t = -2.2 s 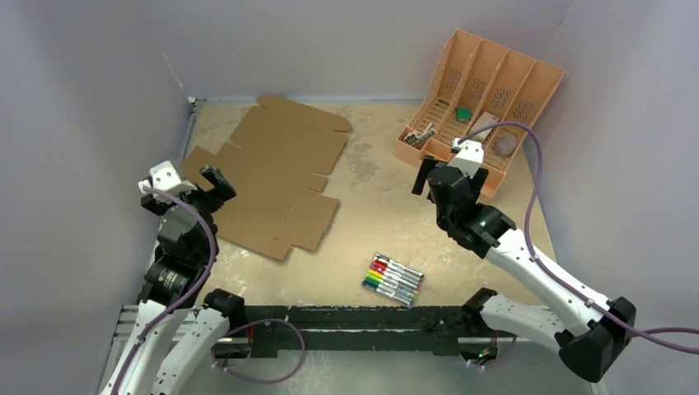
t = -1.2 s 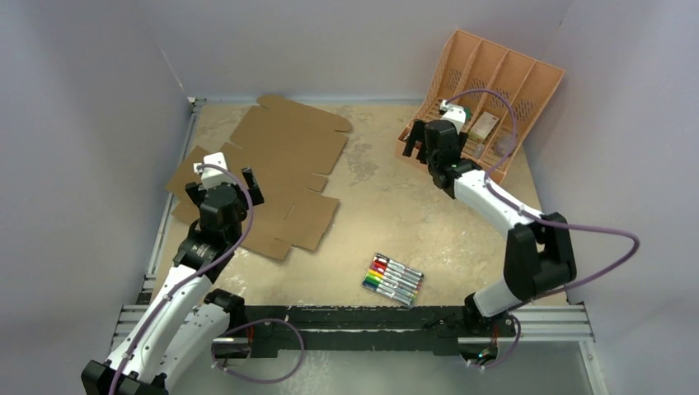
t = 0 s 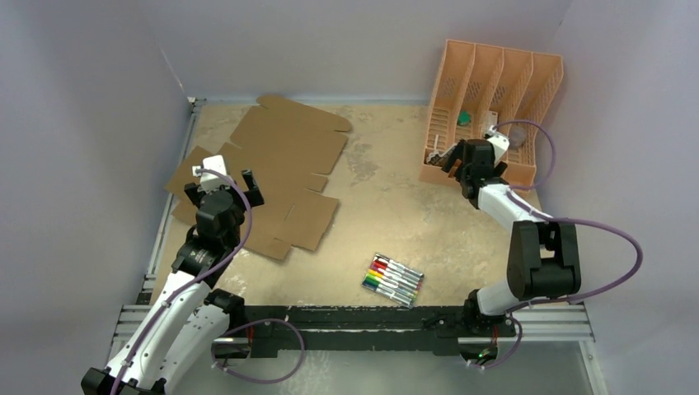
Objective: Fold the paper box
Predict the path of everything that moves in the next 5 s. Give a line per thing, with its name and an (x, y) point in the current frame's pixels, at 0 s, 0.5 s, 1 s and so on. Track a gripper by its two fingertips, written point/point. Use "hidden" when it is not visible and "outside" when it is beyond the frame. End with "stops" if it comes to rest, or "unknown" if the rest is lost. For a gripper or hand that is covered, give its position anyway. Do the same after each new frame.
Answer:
brown cardboard box blank: (268, 178) (268, 178) (268, 178) (274, 179) (290, 183) (297, 184) (299, 183) (297, 185) (292, 190) (292, 189) (296, 177)
robot's left gripper: (214, 187)/(251, 179) (217, 187)/(254, 179) (250, 183)/(283, 177) (294, 176)/(320, 175) (323, 181)/(347, 184) (279, 189)/(307, 186) (262, 213)/(288, 202) (262, 189)/(288, 182) (253, 185)/(279, 175) (252, 211)/(278, 198) (256, 170)/(281, 163)
robot's right gripper: (454, 164)/(481, 179) (476, 165)/(503, 181) (423, 163)/(454, 167) (398, 178)/(426, 177) (386, 189)/(412, 188) (370, 204)/(389, 205) (351, 205)/(367, 205) (323, 245)/(338, 234) (356, 176)/(378, 165) (353, 173)/(375, 164) (340, 220)/(360, 209)

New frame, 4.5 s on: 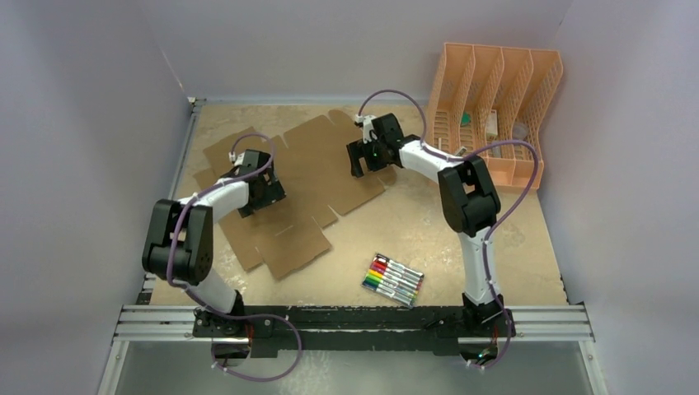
brown cardboard box blank: (292, 189) (296, 176) (298, 171) (298, 171) (302, 172) (308, 173) (312, 173) (312, 174) (311, 180) (300, 190) (296, 192)
robot's left gripper: (252, 210)/(278, 198) (257, 169)/(282, 162) (277, 157)/(303, 151) (252, 184)/(277, 172) (251, 183)/(275, 174) (254, 171)/(279, 164) (275, 165)/(301, 159) (249, 176)/(273, 164) (257, 182)/(281, 173) (271, 181)/(295, 174) (245, 156)/(268, 144)
robot's right gripper: (353, 173)/(375, 164) (336, 224)/(356, 212) (342, 199)/(364, 186) (352, 171)/(375, 162) (345, 205)/(368, 195) (309, 257)/(327, 239) (369, 165)/(394, 158) (367, 158)/(389, 153) (371, 181)/(385, 179) (357, 212)/(369, 209) (372, 157)/(391, 154)

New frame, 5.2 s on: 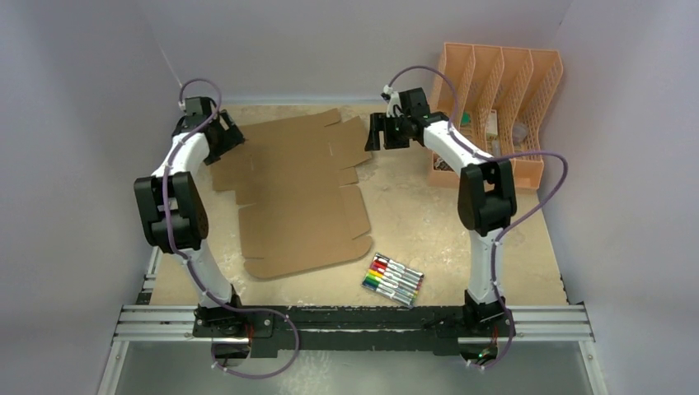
brown cardboard box blank: (296, 192) (296, 192) (312, 190) (320, 190) (321, 193) (324, 195) (334, 195) stops
pack of colored markers: (393, 279) (393, 279) (393, 280) (396, 281) (399, 283) (400, 284) (409, 283) stops
robot's left gripper: (220, 157)/(242, 142) (206, 162)/(228, 146) (214, 157)/(236, 143) (235, 160)/(252, 147) (247, 152)/(250, 150) (257, 149)/(259, 147) (251, 151)/(265, 144) (242, 160)/(262, 152) (273, 175)/(294, 172) stops
robot's right gripper: (367, 148)/(385, 147) (362, 150)/(368, 151) (380, 145)/(380, 145) (386, 150)/(386, 150) (386, 152)/(386, 152) (390, 155)/(390, 155) (396, 150)/(409, 152) (381, 199)/(404, 194) (373, 263)/(402, 249) (402, 283)/(432, 270) (379, 272)/(410, 260)

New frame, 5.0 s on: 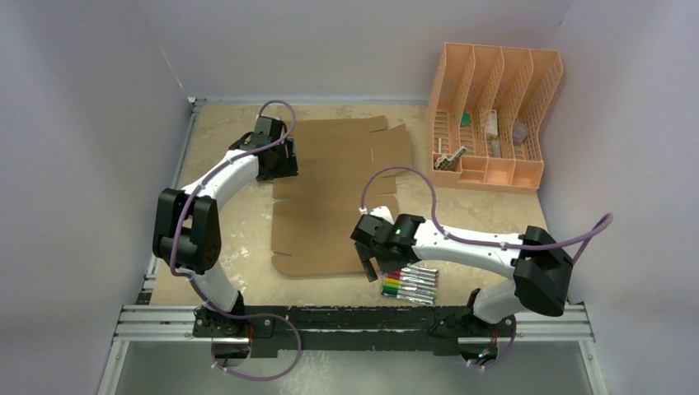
brown cardboard box blank: (334, 195) (334, 195) (334, 195) (334, 199) (334, 207) (334, 207) (335, 210) (337, 215) stops
pack of colored markers: (410, 283) (427, 284) (452, 281) (452, 279) (452, 279) (452, 279) (452, 279) (453, 280) (454, 280) stops
robot's left gripper: (273, 177)/(294, 174) (273, 176)/(294, 173) (284, 172)/(305, 169) (311, 190)/(330, 188) (312, 211)/(331, 211) (275, 176)/(295, 171) (236, 158)/(254, 148) (244, 152)/(261, 144) (262, 149)/(272, 142) (269, 146)/(273, 144) (262, 154)/(271, 150)
robot's right gripper: (377, 273)/(407, 260) (400, 282)/(430, 270) (407, 255)/(441, 255) (373, 212)/(403, 206) (369, 150)/(396, 146) (385, 135)/(409, 133) (389, 141)/(393, 140) stops

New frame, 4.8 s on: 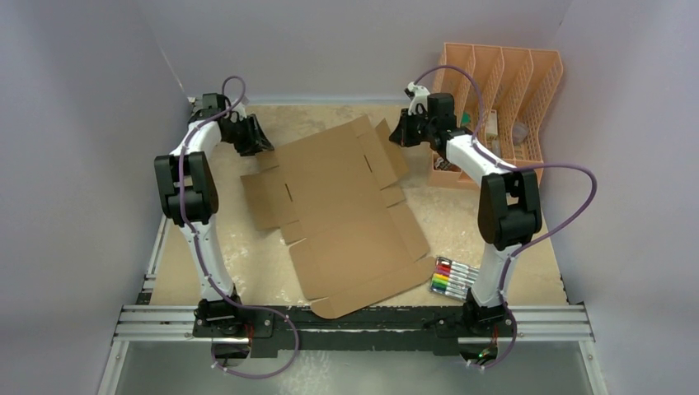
brown cardboard box blank: (342, 216) (343, 215) (344, 213) (348, 213) (352, 214) (354, 214) (344, 203) (345, 197) (348, 199) (350, 199) (353, 195)
robot's left gripper: (264, 152)/(273, 148) (268, 152)/(270, 151) (276, 135)/(277, 135) (296, 122)/(297, 122) (300, 122)/(301, 123) (304, 120)/(305, 120) (301, 121)/(304, 122) (271, 116)/(286, 118) (248, 150)/(263, 146) (271, 137)/(282, 136) (276, 131)/(286, 131)
robot's right gripper: (392, 137)/(392, 137) (392, 138)/(392, 138) (392, 132)/(400, 129) (381, 108)/(392, 93) (369, 124)/(375, 109) (369, 132)/(372, 120) (373, 131)/(373, 131) (378, 118)/(378, 118) (377, 129)/(377, 129) (373, 125)/(373, 125) (376, 122)/(376, 122)

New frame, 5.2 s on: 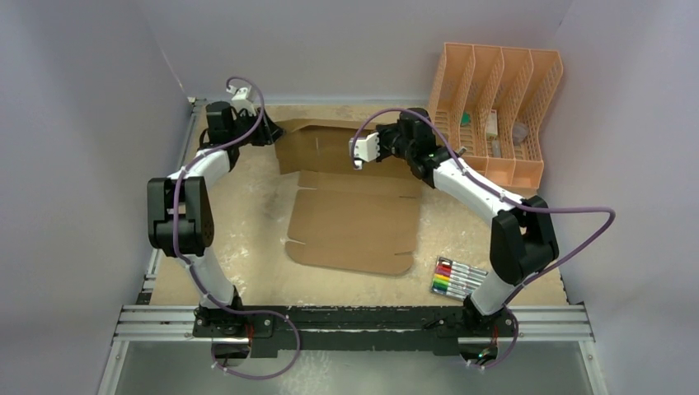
brown cardboard box blank: (354, 193) (359, 190) (362, 187) (362, 180) (362, 179) (361, 182) stops
robot's left gripper: (278, 131)/(285, 131) (283, 130)/(285, 131) (288, 153)/(289, 153) (287, 141)/(288, 141) (287, 143)/(289, 142) (292, 158)/(295, 157) (293, 156)/(298, 154) (267, 177)/(282, 170) (281, 187)/(295, 179) (290, 183)/(302, 177) (299, 174)/(307, 171)

